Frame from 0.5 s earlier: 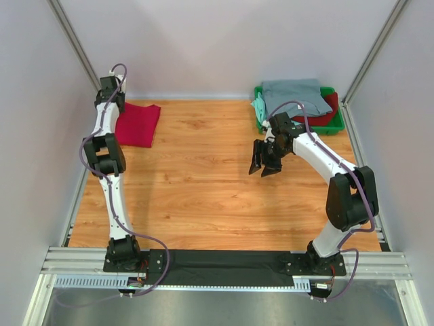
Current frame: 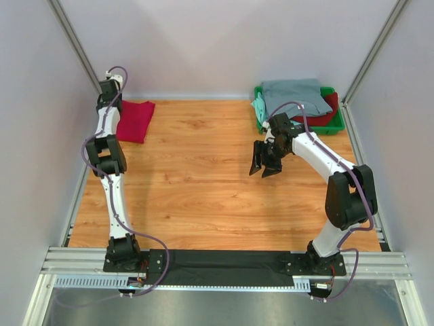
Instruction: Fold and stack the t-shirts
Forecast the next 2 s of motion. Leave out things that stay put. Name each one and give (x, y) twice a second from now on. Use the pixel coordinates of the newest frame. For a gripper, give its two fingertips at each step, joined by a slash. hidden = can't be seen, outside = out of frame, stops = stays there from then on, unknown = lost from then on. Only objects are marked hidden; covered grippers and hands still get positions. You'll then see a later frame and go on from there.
robot's left gripper: (112, 107)/(112, 107) (93, 111)/(111, 112) (155, 131)/(178, 132) (182, 209)/(190, 212) (196, 215)/(193, 216)
robot's right gripper: (250, 174)/(261, 176) (249, 175)/(260, 177) (253, 191)/(264, 196) (251, 207)/(260, 221) (258, 203)/(261, 212)

